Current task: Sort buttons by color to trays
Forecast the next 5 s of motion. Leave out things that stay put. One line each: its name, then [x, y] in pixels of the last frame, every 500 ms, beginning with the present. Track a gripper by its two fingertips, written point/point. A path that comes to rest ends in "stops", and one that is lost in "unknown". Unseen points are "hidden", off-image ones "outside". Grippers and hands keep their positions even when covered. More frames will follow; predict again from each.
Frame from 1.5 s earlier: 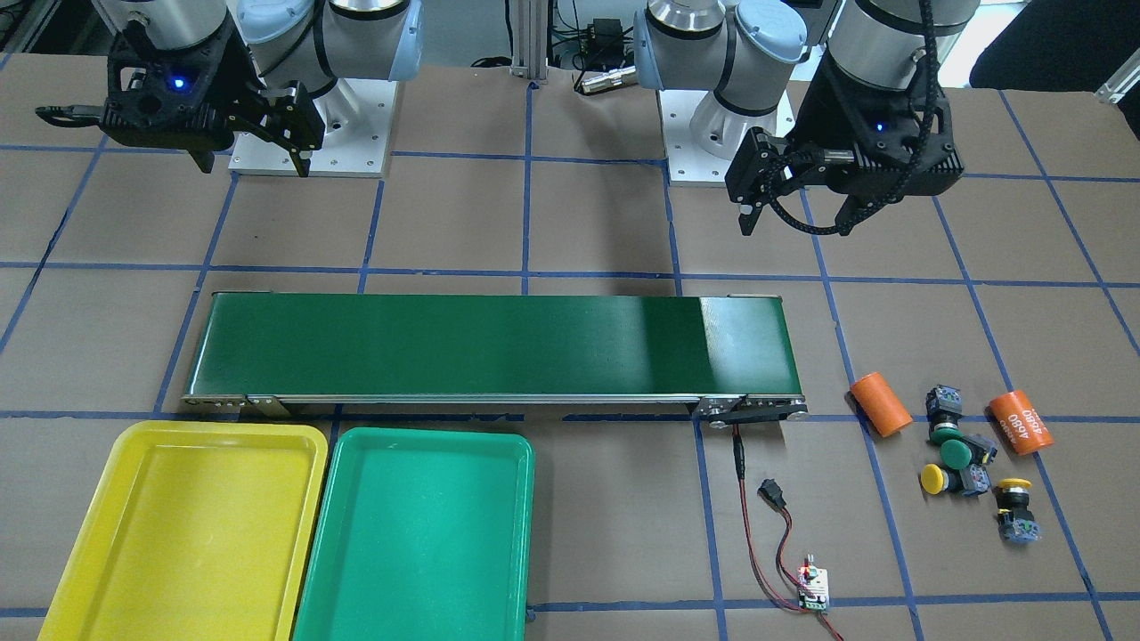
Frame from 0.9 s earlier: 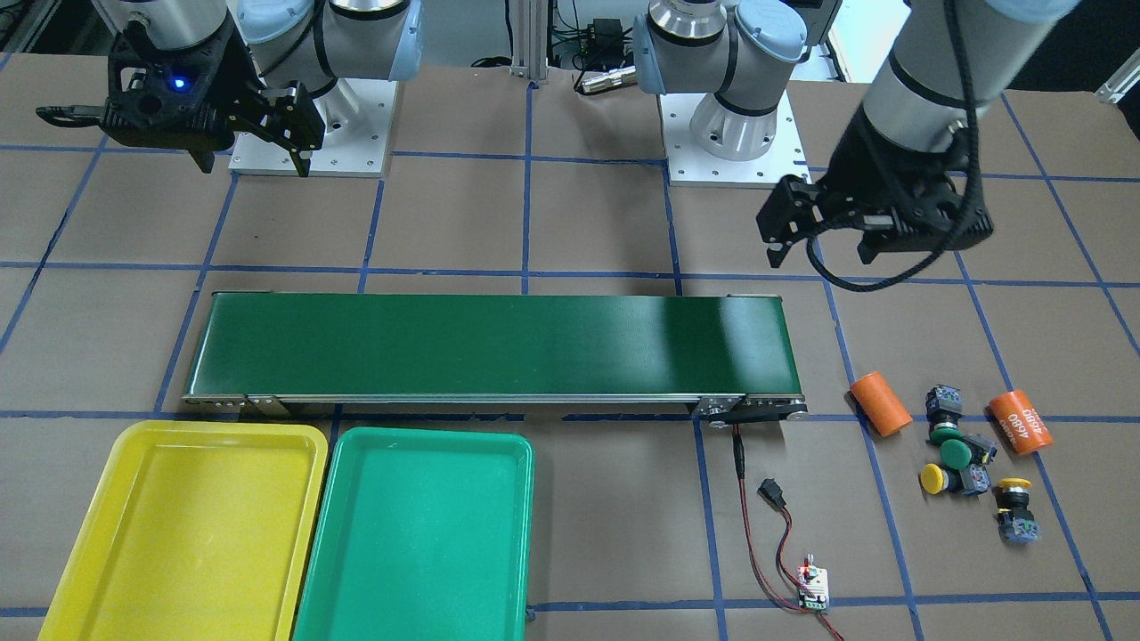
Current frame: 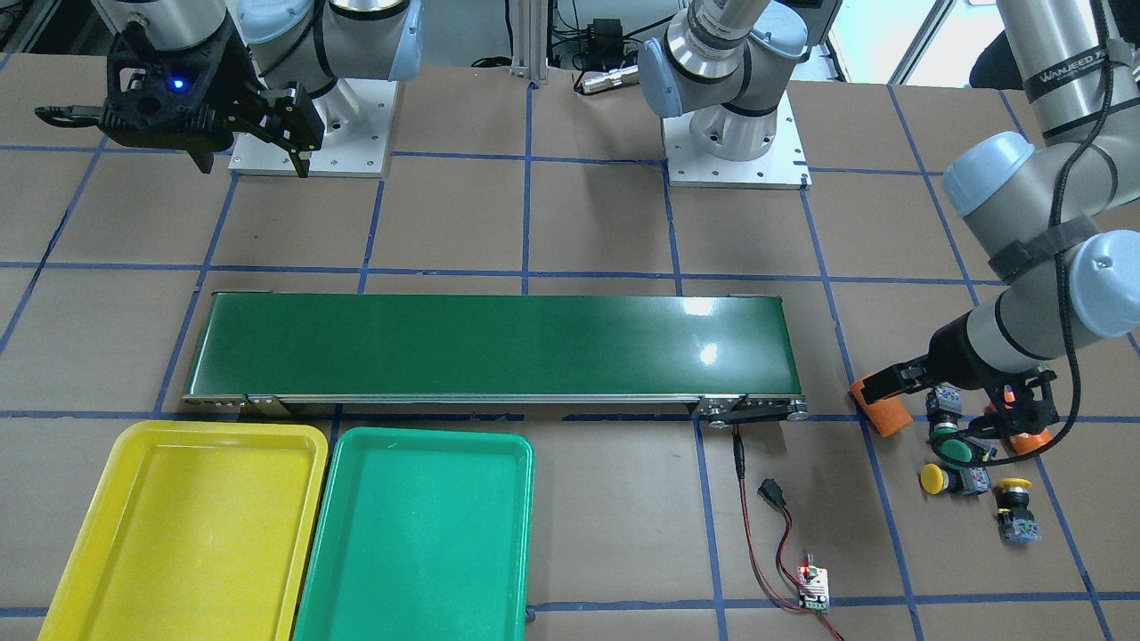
plain orange cylinder: [880, 404] [880, 404] [880, 404] [879, 404] [829, 377] [779, 351] [732, 326] [728, 330] [724, 333] [717, 335] [711, 336]
robot's left gripper: [925, 381]/[868, 396] [917, 396]/[865, 412] [900, 399]/[851, 417] [880, 400]/[854, 410] [864, 365]/[842, 382] [788, 327]/[770, 351] [725, 315]/[714, 344] [717, 317]/[711, 348] [719, 323]/[713, 353] [738, 313]/[724, 367] [824, 318]/[794, 368]

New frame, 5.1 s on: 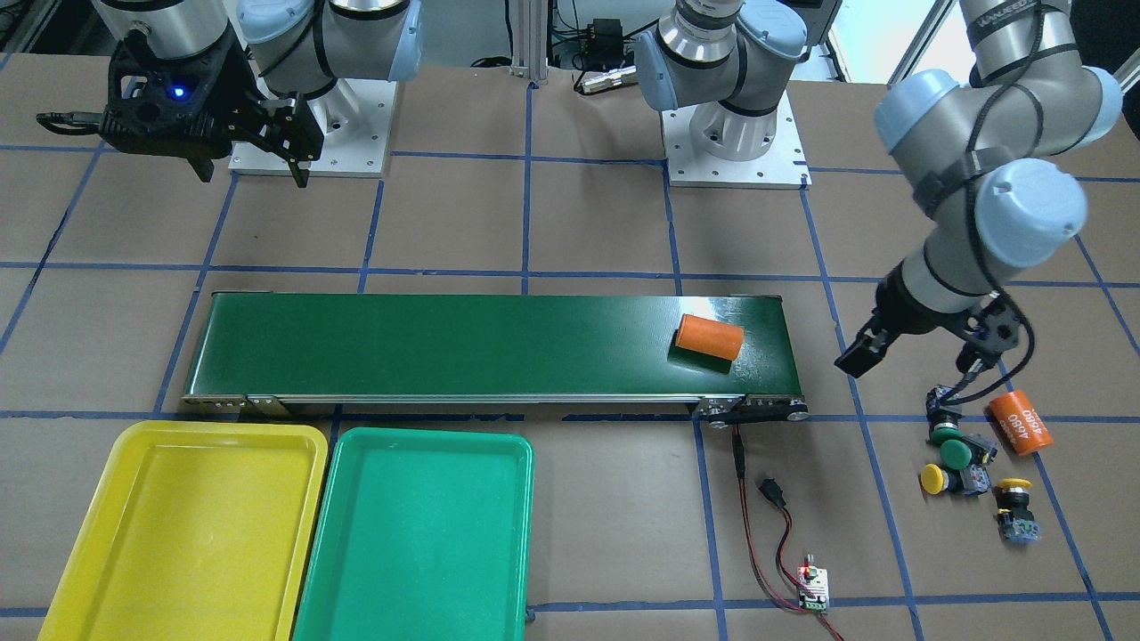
plain orange cylinder: [709, 337] [697, 337] [685, 337] [673, 337] [663, 337] [649, 337] [634, 337] [620, 337] [607, 337] [594, 337] [581, 337]
orange cylinder marked 4680: [1021, 422] [1021, 422] [1021, 422] [1021, 422] [1021, 422] [1019, 422] [1018, 422] [1017, 422] [1009, 412] [1001, 401] [964, 386]
robot's left gripper: [873, 319]/[839, 366] [1003, 337]/[961, 373] [1049, 391]/[993, 411] [1070, 408]/[1015, 425] [1064, 413]/[1015, 433] [1044, 417]/[1007, 448] [1041, 412]/[1008, 446] [1024, 413]/[993, 448] [1025, 409]/[997, 440] [1016, 408]/[999, 427] [967, 378]/[955, 401]

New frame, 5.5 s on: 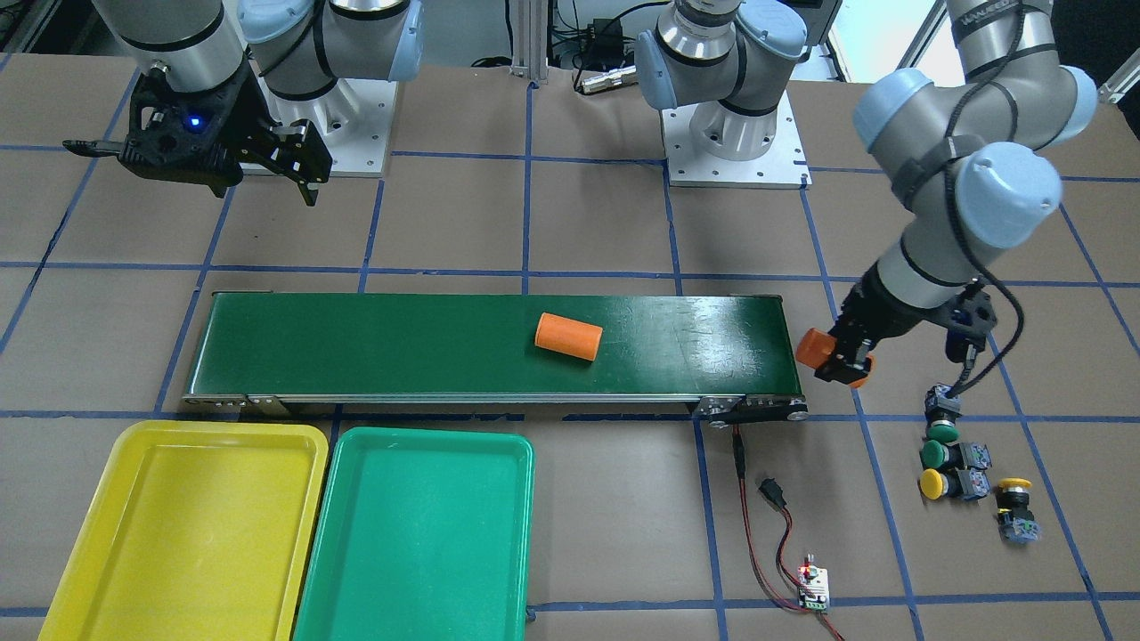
plain orange cylinder: [568, 337] [555, 337] [542, 337] [529, 337] [516, 337] [502, 337] [489, 337] [476, 336] [464, 336] [451, 335] [438, 335]
orange cylinder marked 4680: [834, 358] [791, 352] [749, 346] [707, 340] [694, 340] [681, 340] [669, 340] [656, 340] [644, 340] [631, 340] [618, 340]
green push button: [942, 413] [942, 413] [942, 413] [942, 413] [942, 413] [942, 413] [942, 413] [934, 409] [900, 391] [866, 373] [803, 354]
robot's left gripper: [820, 346]/[813, 375] [731, 334]/[731, 366] [723, 322]/[724, 366] [805, 321]/[787, 374] [929, 333]/[886, 359] [969, 376]/[911, 376] [977, 412]/[917, 396] [959, 421]/[920, 408] [959, 415]/[931, 403] [914, 390]/[888, 371] [802, 367]/[785, 342]

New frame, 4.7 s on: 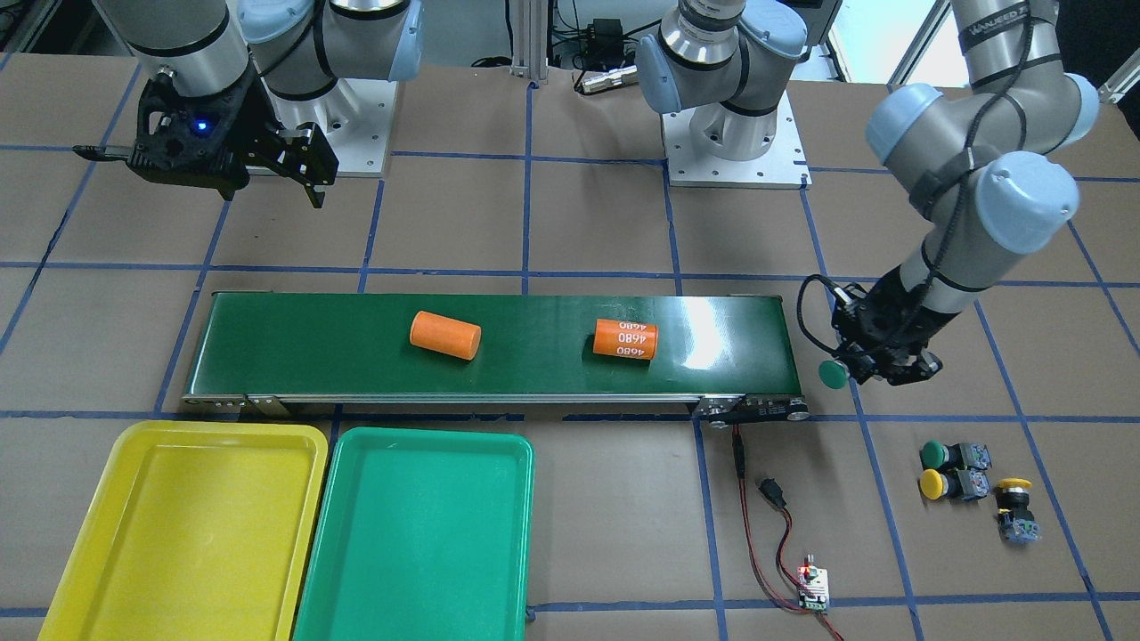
plain orange cylinder: [445, 335] [432, 335] [419, 335] [406, 335] [393, 335] [379, 335] [366, 335] [357, 335] [342, 334] [326, 333] [312, 333]
orange cylinder marked 4680: [625, 340] [612, 340] [599, 340] [587, 340] [574, 340] [561, 340] [548, 340] [538, 340] [524, 339] [509, 339] [496, 338]
green push button: [850, 365] [762, 344] [737, 341] [717, 339] [699, 338] [686, 338] [673, 338] [665, 338] [651, 338] [637, 338] [624, 338]
yellow push button: [1015, 509] [1015, 509] [1015, 509] [1015, 509] [1015, 509] [1015, 509] [1015, 509] [1015, 509] [1019, 500] [1023, 491] [1003, 465]
robot's left gripper: [858, 379]/[835, 356] [769, 360]/[757, 334] [739, 351]/[726, 325] [791, 365]/[752, 310] [974, 402]/[905, 357] [1066, 466]/[996, 456] [1056, 483]/[997, 490] [1044, 499]/[987, 506] [1044, 507]/[989, 511] [1028, 511]/[1003, 513] [1011, 460]/[990, 467]

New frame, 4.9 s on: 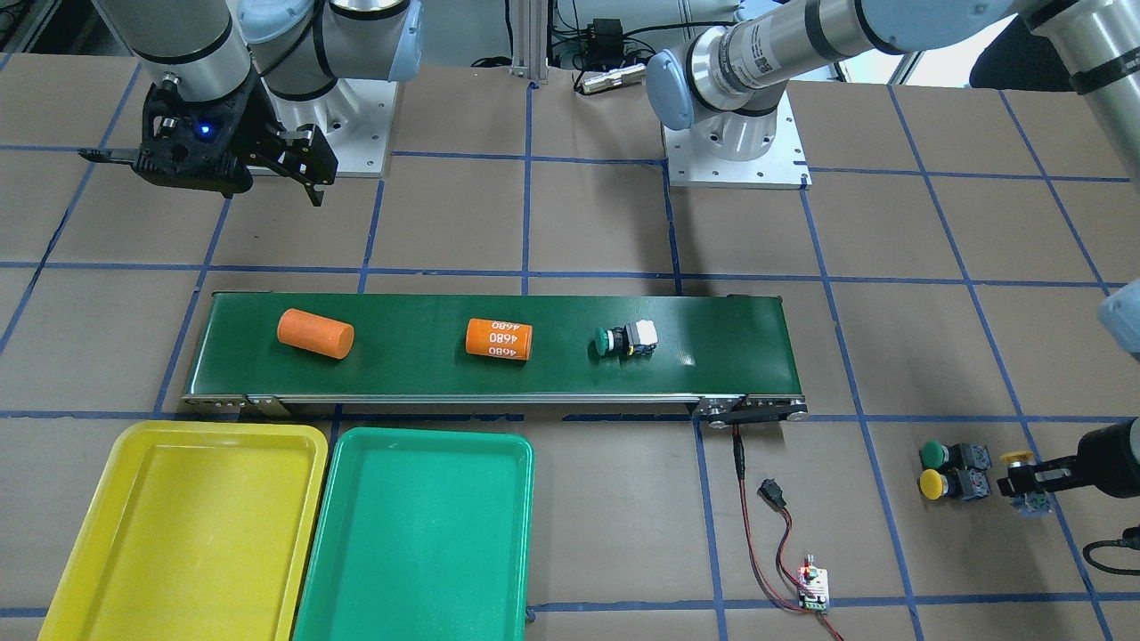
plain orange cylinder: [315, 333] [303, 333] [291, 333] [277, 333] [261, 333] [248, 332] [234, 331] [215, 332] [196, 333] [179, 332] [167, 328]
orange cylinder marked 4680: [499, 338] [487, 338] [476, 338] [463, 338] [446, 338] [433, 338] [421, 338] [406, 338] [391, 338] [376, 338] [361, 338]
green push button: [627, 338] [616, 338] [604, 338] [591, 338] [575, 338] [563, 338] [551, 338] [537, 338] [522, 338] [508, 338] [494, 338]
yellow push button: [1026, 484] [940, 411] [855, 344] [773, 335] [739, 333] [722, 335] [708, 337] [694, 337] [681, 337] [667, 337] [654, 337]
robot's left gripper: [1024, 484]/[1001, 488] [935, 386]/[917, 400] [815, 327]/[802, 349] [746, 330]/[740, 356] [723, 335]/[719, 360] [733, 310]/[722, 363] [832, 341]/[799, 390] [964, 405]/[906, 423] [1007, 475]/[939, 451] [998, 490]/[936, 454] [1002, 495]/[940, 458]
robot's right gripper: [316, 203]/[236, 195] [316, 204]/[236, 196] [314, 206]/[233, 197] [313, 207]/[232, 198] [316, 207]/[236, 197] [326, 214]/[260, 183] [321, 220]/[279, 173] [349, 249]/[325, 194] [401, 289]/[375, 233] [452, 332]/[429, 276] [470, 350]/[448, 294]

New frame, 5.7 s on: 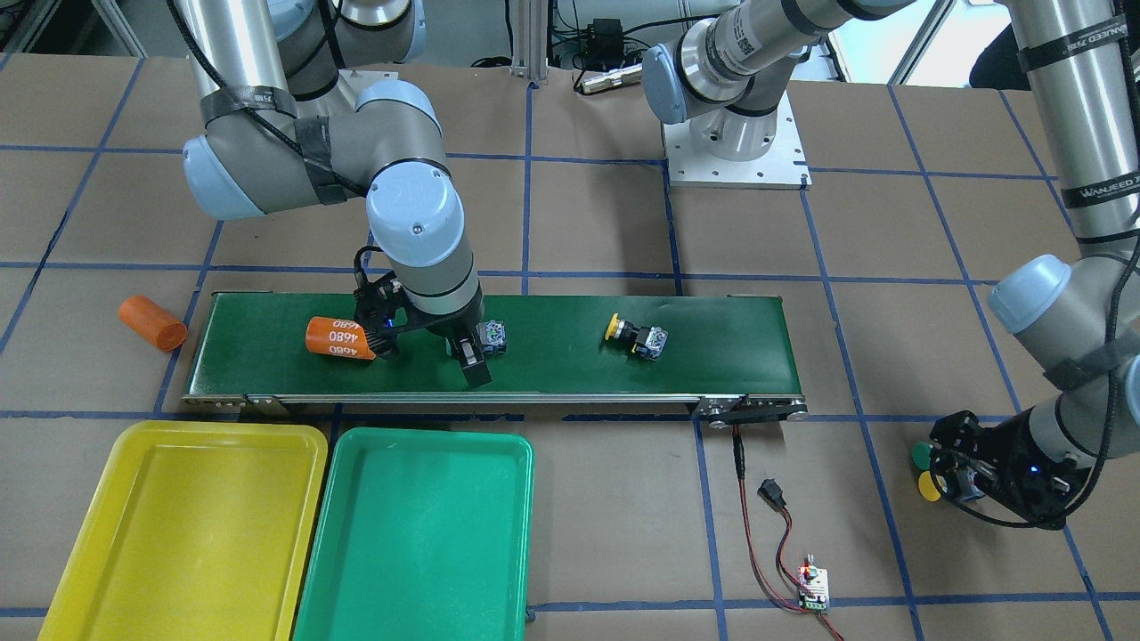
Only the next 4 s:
orange cylinder marked 4680: [340, 338] [327, 337] [314, 337] [299, 337] [287, 337] [274, 337] [261, 337] [247, 337] [235, 337]
green push button: [476, 338] [469, 348] [457, 361] [432, 401] [428, 434] [424, 467] [422, 481] stops
yellow push button: [636, 337] [624, 337] [611, 337] [599, 337] [587, 337] [575, 337] [563, 337] [550, 337] [540, 337]
yellow push button: [953, 484] [953, 485] [953, 487] [936, 474] [904, 447] [872, 419] hidden hidden hidden
robot's left gripper: [996, 494]/[935, 455] [989, 500]/[927, 464] [980, 507]/[920, 474] [982, 514]/[930, 486] [981, 513]/[942, 493] [926, 472]/[887, 445] [794, 384]/[763, 354] [746, 369]/[715, 343] [739, 365]/[706, 338]
robot's right gripper: [474, 376]/[454, 320] [469, 365]/[459, 338] [457, 378]/[449, 353] [416, 443]/[412, 415] [418, 482]/[414, 454] [414, 488]/[410, 459] [412, 499]/[404, 435] [409, 472]/[401, 408] [403, 396]/[394, 332]

